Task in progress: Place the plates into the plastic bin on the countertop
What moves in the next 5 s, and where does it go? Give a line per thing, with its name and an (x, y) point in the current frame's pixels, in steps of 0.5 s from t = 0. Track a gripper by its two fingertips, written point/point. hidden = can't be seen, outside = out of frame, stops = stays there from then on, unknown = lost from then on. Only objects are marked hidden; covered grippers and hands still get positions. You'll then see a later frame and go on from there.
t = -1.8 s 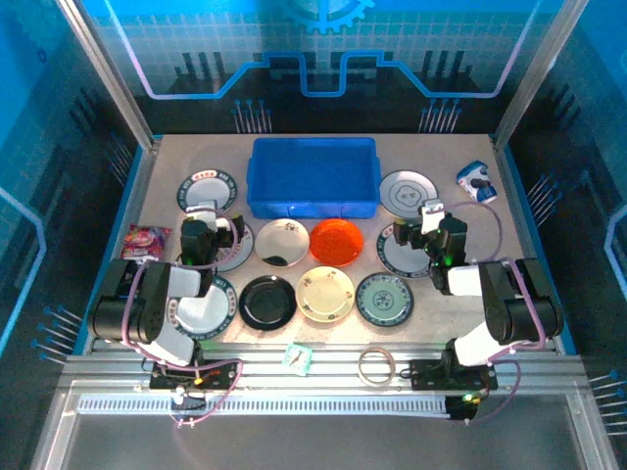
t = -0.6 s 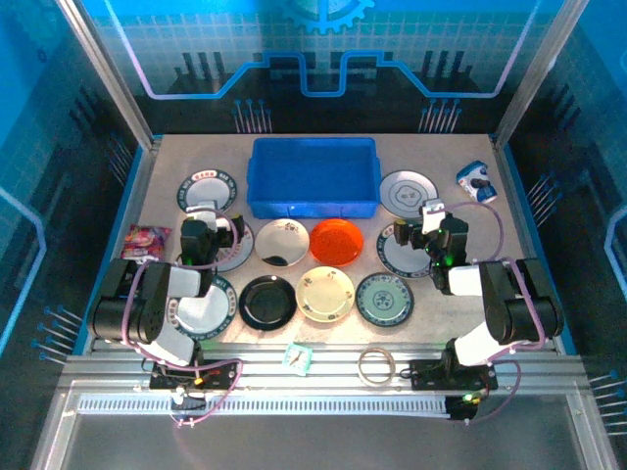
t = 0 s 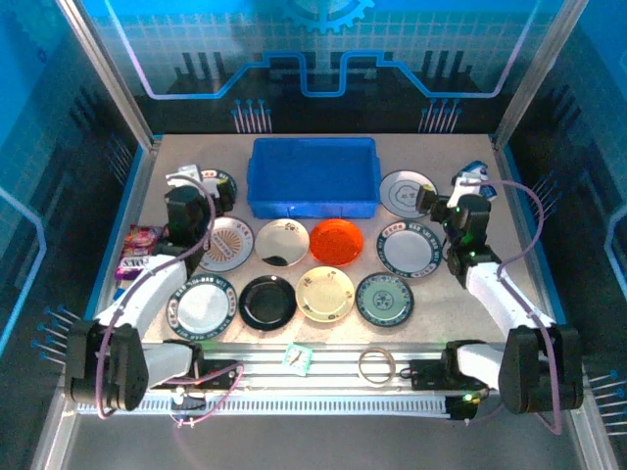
white plate with thin line pattern: (408, 194) (408, 194) (408, 194) (408, 194) (408, 194) (408, 194) (407, 194) (407, 191) (425, 187) (405, 182) (357, 179)
robot's left gripper: (185, 190)/(222, 183) (217, 202)/(245, 188) (243, 196)/(269, 184) (255, 190)/(281, 178) (269, 191)/(295, 180) (273, 191)/(298, 180) (276, 192)/(301, 182) (276, 191)/(302, 180) (281, 194)/(306, 183) (291, 192)/(315, 183) (295, 189)/(315, 180)
robot's right gripper: (428, 188)/(464, 193) (423, 199)/(445, 209) (432, 206)/(439, 212) (437, 202)/(444, 209) (432, 207)/(437, 213) (431, 205)/(435, 211) (430, 203)/(432, 207) (428, 202)/(428, 202) (451, 196)/(451, 196) (437, 197)/(437, 197) (388, 184)/(388, 184)

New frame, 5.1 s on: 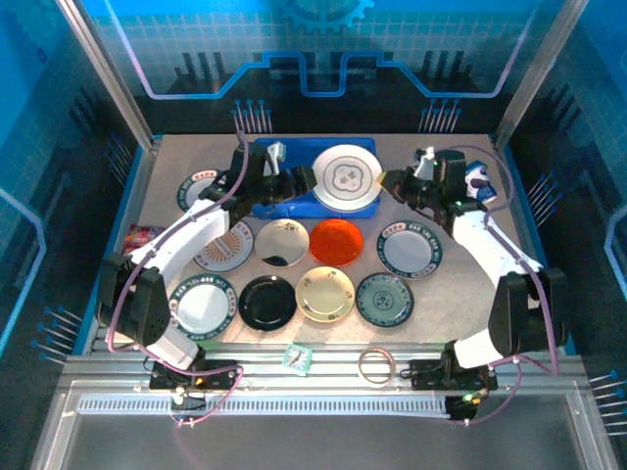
white plate with thin line pattern: (347, 178) (330, 181) (331, 175) (331, 168) (334, 174) (339, 179) stops
robot's left gripper: (297, 188)/(315, 180) (307, 180)/(308, 180) (303, 163)/(304, 163) (312, 166)/(314, 165) (316, 175)/(317, 174) (316, 178)/(321, 175) (312, 178)/(328, 168) (308, 172)/(328, 162) (304, 169)/(327, 160) (306, 227)/(331, 225) (312, 253)/(337, 253)
robot's right gripper: (379, 181)/(379, 181) (361, 186)/(362, 186) (373, 174)/(382, 183) (376, 176)/(386, 184) (375, 182)/(384, 189) (374, 185)/(383, 192) (375, 190)/(385, 196) (377, 194)/(388, 200) (389, 213)/(400, 217) (388, 259)/(399, 261) (401, 286)/(414, 290)

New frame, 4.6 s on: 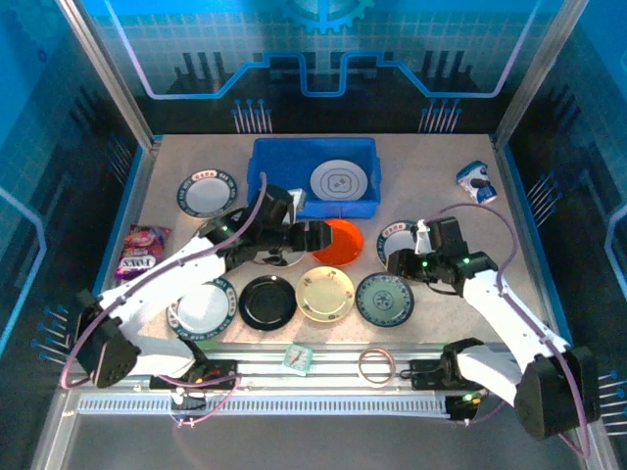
green plate with blue pattern: (384, 300) (384, 300) (384, 300) (384, 300) (384, 300) (380, 299) (381, 280) (367, 255) (351, 235) (335, 202) (306, 172)
robot's left gripper: (303, 238)/(328, 237) (318, 254)/(343, 255) (333, 251)/(357, 252) (335, 253)/(358, 253) (335, 252)/(358, 252) (335, 251)/(358, 251) (330, 243)/(352, 241) (333, 236)/(347, 232) (332, 228)/(333, 227) (302, 224)/(323, 212) (266, 219)/(291, 208)
robot's right gripper: (389, 265)/(401, 268) (406, 293)/(419, 297) (410, 309)/(420, 314) (404, 308)/(414, 313) (405, 309)/(412, 312) (407, 307)/(409, 307) (416, 298)/(416, 298) (392, 258)/(392, 258) (374, 232)/(380, 235) (365, 210)/(365, 210) (326, 159)/(326, 159)

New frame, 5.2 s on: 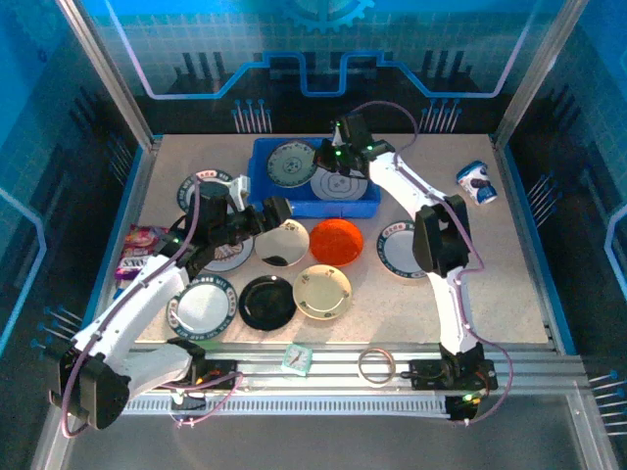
green plate with blue pattern: (292, 164) (286, 178) (283, 184) stops
robot's left gripper: (264, 220)/(289, 209) (266, 223)/(291, 212) (266, 225)/(292, 214) (266, 226)/(292, 215) (268, 226)/(294, 215) (282, 233)/(309, 224) (266, 229)/(294, 219) (192, 229)/(210, 209) (193, 227)/(201, 215) (184, 217)/(192, 204) (188, 219)/(196, 207)
robot's right gripper: (315, 161)/(315, 161) (306, 183)/(306, 183) (295, 175)/(303, 178) (296, 177)/(306, 181) (299, 171)/(310, 174) (315, 169)/(326, 171) (336, 195)/(347, 197) (336, 197)/(346, 199) (332, 199)/(341, 201) stops

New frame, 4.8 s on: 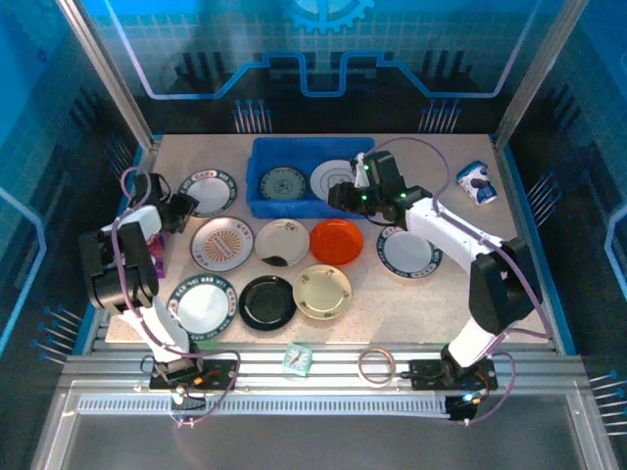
white plate with dark green lettered rim: (207, 193) (208, 192) (208, 192) (211, 187) (207, 179) (229, 147) (282, 145) (319, 157) (335, 163) (351, 168) (344, 171)
robot's left gripper: (187, 219)/(195, 207) (189, 217)/(196, 205) (191, 215)/(195, 206) (193, 208)/(194, 206) (190, 196)/(190, 195) (188, 145)/(188, 144) (256, 152)/(257, 151) (299, 171)/(299, 170) (308, 176)/(308, 176) (319, 170)/(319, 169) (307, 158)/(307, 158)
robot's right gripper: (329, 199)/(338, 201) (328, 200)/(337, 202) (325, 198)/(334, 200) (324, 198)/(333, 200) (323, 197)/(332, 199) (326, 188)/(335, 190) (343, 172)/(360, 176) (350, 166)/(356, 169) (362, 170)/(363, 171) (364, 171)/(375, 178) (384, 175)/(397, 183)

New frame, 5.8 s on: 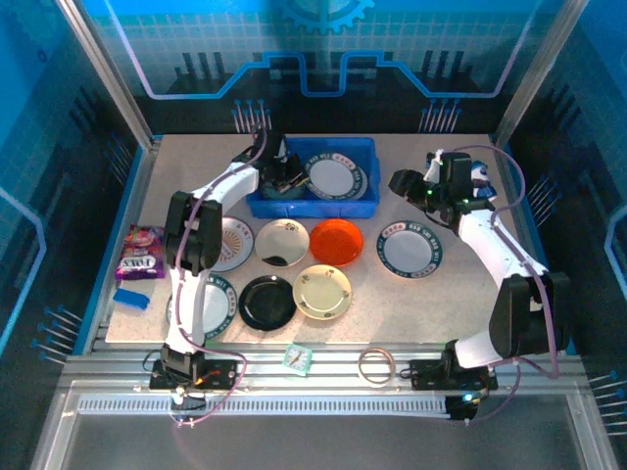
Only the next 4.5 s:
robot's left gripper: (305, 179)/(306, 178) (309, 183)/(309, 183) (305, 183)/(315, 176) (297, 180)/(312, 171) (295, 199)/(315, 194) (283, 257)/(303, 254) (275, 273)/(294, 268) stops
robot's right gripper: (391, 182)/(405, 191) (391, 185)/(404, 194) (389, 189)/(403, 197) (388, 194)/(401, 201) (367, 255)/(379, 256) (353, 288)/(366, 289) (346, 293)/(356, 294) stops

